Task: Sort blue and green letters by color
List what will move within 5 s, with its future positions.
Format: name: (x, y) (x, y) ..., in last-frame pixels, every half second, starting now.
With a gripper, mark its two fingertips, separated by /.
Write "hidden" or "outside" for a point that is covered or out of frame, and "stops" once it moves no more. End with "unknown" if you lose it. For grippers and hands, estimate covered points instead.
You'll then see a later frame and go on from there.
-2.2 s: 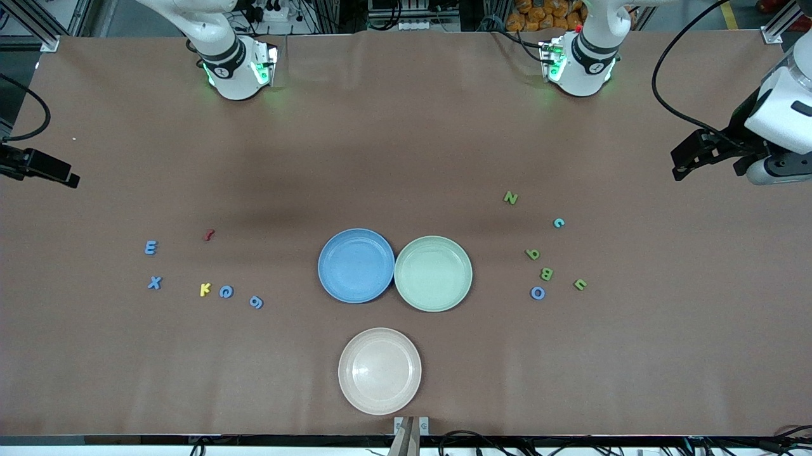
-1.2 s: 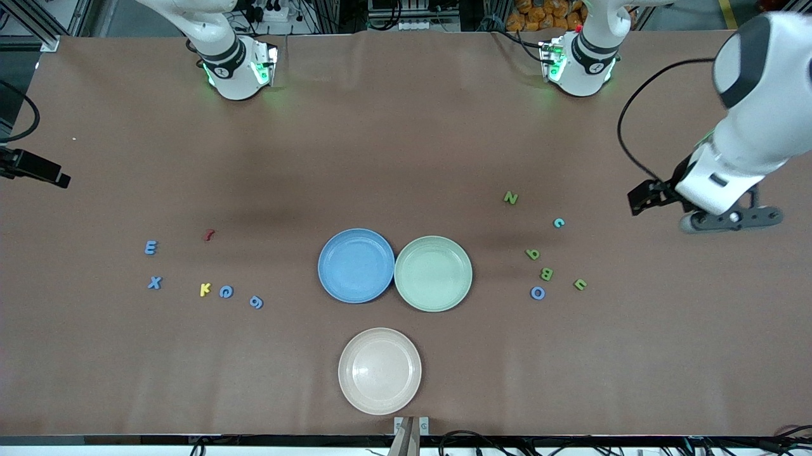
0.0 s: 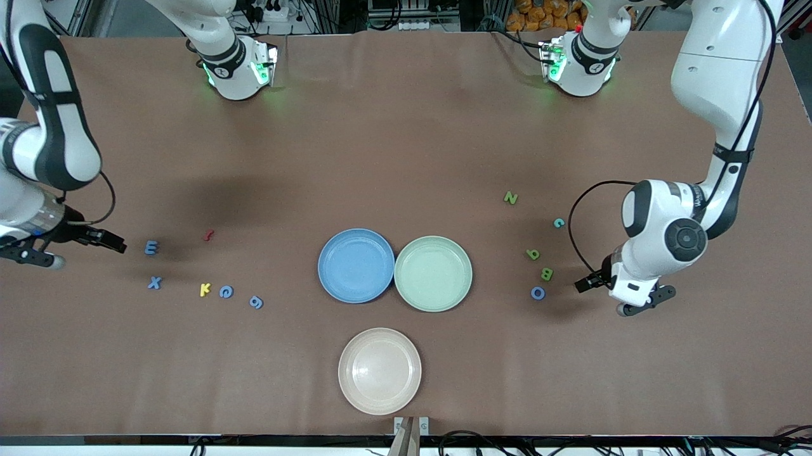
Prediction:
blue letter E: (151, 247) (151, 247) (151, 247) (150, 249) (149, 255) (148, 261) (205, 265) (287, 268) (348, 271) (373, 274) (376, 277)
robot's left gripper: (581, 288)/(610, 274) (576, 289)/(597, 277) (575, 290)/(593, 278) (575, 289)/(588, 280) (571, 290)/(579, 285) (511, 277)/(519, 273) (457, 263)/(466, 259) (449, 274)/(469, 265) (501, 276)/(536, 265) (530, 264)/(563, 255) (528, 256)/(558, 243)
robot's right gripper: (91, 243)/(124, 250) (119, 254)/(151, 254) (133, 246)/(164, 246) (142, 248)/(159, 248) (144, 250)/(153, 251) (137, 255)/(146, 256) (202, 269)/(211, 271) (277, 268)/(286, 270) (346, 273)/(356, 273) (334, 271)/(363, 273) (205, 295)/(242, 299)

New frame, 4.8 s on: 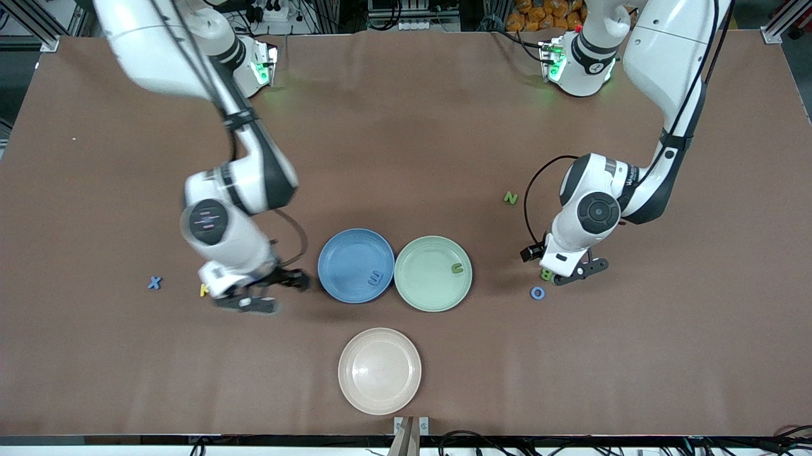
blue letter X: (155, 282) hidden (155, 282) (155, 282) hidden (155, 282) hidden hidden hidden hidden (355, 263)
robot's left gripper: (530, 257)/(561, 245) (527, 259)/(554, 246) (525, 260)/(548, 248) (528, 258)/(542, 251) (529, 257)/(537, 252) (521, 258)/(529, 254) (481, 257)/(490, 253) (445, 262)/(454, 258) (428, 267)/(438, 263) (432, 284)/(462, 273) (500, 287)/(537, 285)
robot's right gripper: (261, 284)/(298, 289) (136, 299)/(174, 300) (98, 294)/(135, 295) (121, 289)/(155, 289) (135, 284)/(167, 284) (144, 285)/(164, 285) (147, 286)/(157, 287) (159, 289)/(170, 291) (248, 282)/(259, 284) (318, 265)/(329, 268) (333, 253)/(355, 260)

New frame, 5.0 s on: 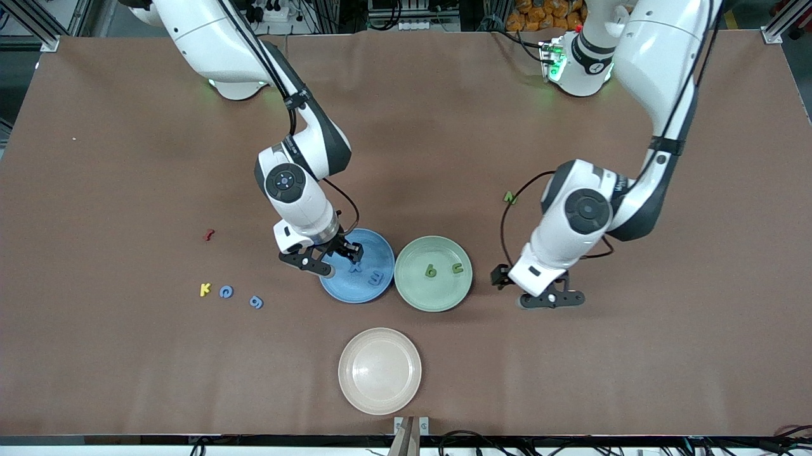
robot's left gripper: (501, 287)/(538, 285) (532, 269)/(567, 279) (533, 262)/(566, 275) (536, 260)/(565, 274) (538, 265)/(565, 277) (537, 270)/(562, 281) (538, 272)/(557, 280) (544, 276)/(553, 279) (532, 279)/(542, 282) (483, 273)/(494, 274) (434, 264)/(447, 263)
robot's right gripper: (333, 253)/(355, 260) (285, 268)/(318, 275) (211, 287)/(244, 292) (199, 288)/(232, 290) (202, 291)/(235, 293) (205, 292)/(238, 294) (211, 293)/(241, 295) (221, 295)/(234, 296) (221, 296)/(233, 297) (252, 293)/(263, 295) (318, 273)/(330, 275)

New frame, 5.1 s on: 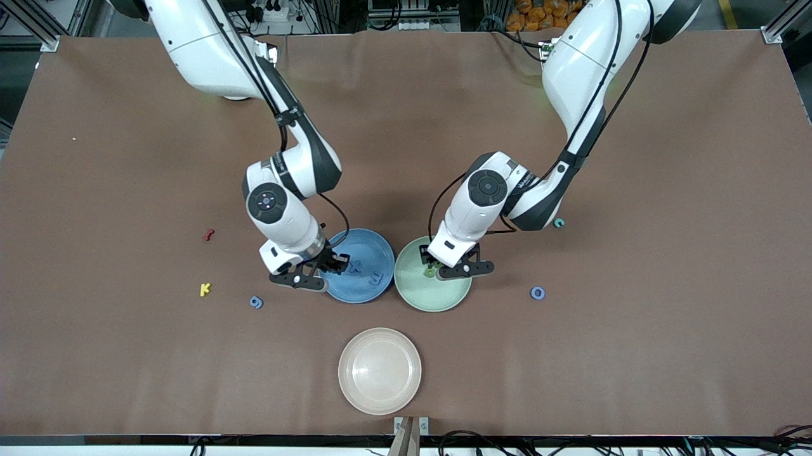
blue lowercase letter g: (256, 301) (256, 301) (256, 301) (256, 301) (256, 301) (256, 301) hidden hidden hidden hidden (354, 271)
robot's left gripper: (430, 265)/(448, 263) (444, 276)/(477, 270) (481, 252)/(519, 247) (491, 232)/(528, 229) (479, 215)/(514, 215) (477, 202)/(510, 205) (486, 200)/(519, 205) (493, 203)/(525, 209) (491, 199)/(522, 206) (494, 195)/(525, 203) (498, 196)/(523, 202)
robot's right gripper: (326, 270)/(338, 271) (306, 275)/(338, 281) (248, 290)/(280, 296) (238, 295)/(270, 300) (237, 299)/(268, 305) (249, 303)/(264, 305) (249, 304)/(261, 306) (254, 299)/(267, 302) (314, 280)/(327, 282) (344, 262)/(361, 266) (295, 276)/(327, 284)

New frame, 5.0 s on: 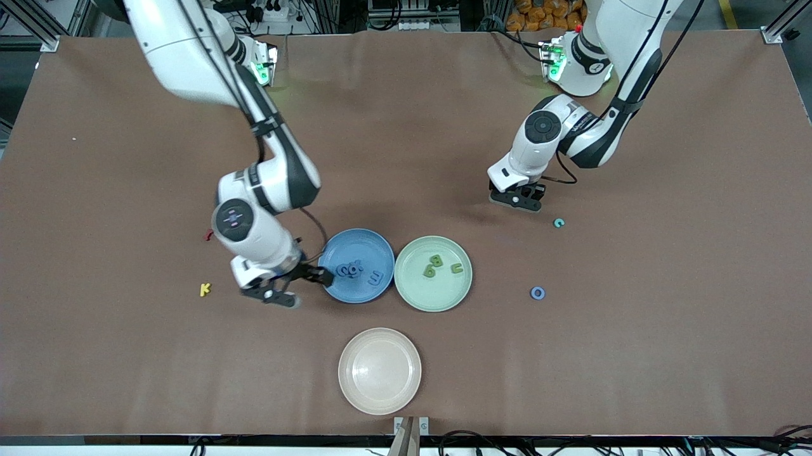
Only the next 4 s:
robot's left gripper: (498, 196)/(522, 202) (504, 199)/(515, 202) (492, 213)/(503, 216) (446, 239)/(458, 241) (432, 267)/(452, 269) (473, 282)/(512, 282) (537, 261)/(583, 257) (601, 233)/(648, 222) (654, 204)/(704, 192)
robot's right gripper: (293, 276)/(326, 284) (203, 297)/(236, 306) (98, 269)/(136, 276) (42, 223)/(87, 230) outside/(50, 167) (2, 157)/(55, 164) (14, 165)/(67, 171) stops

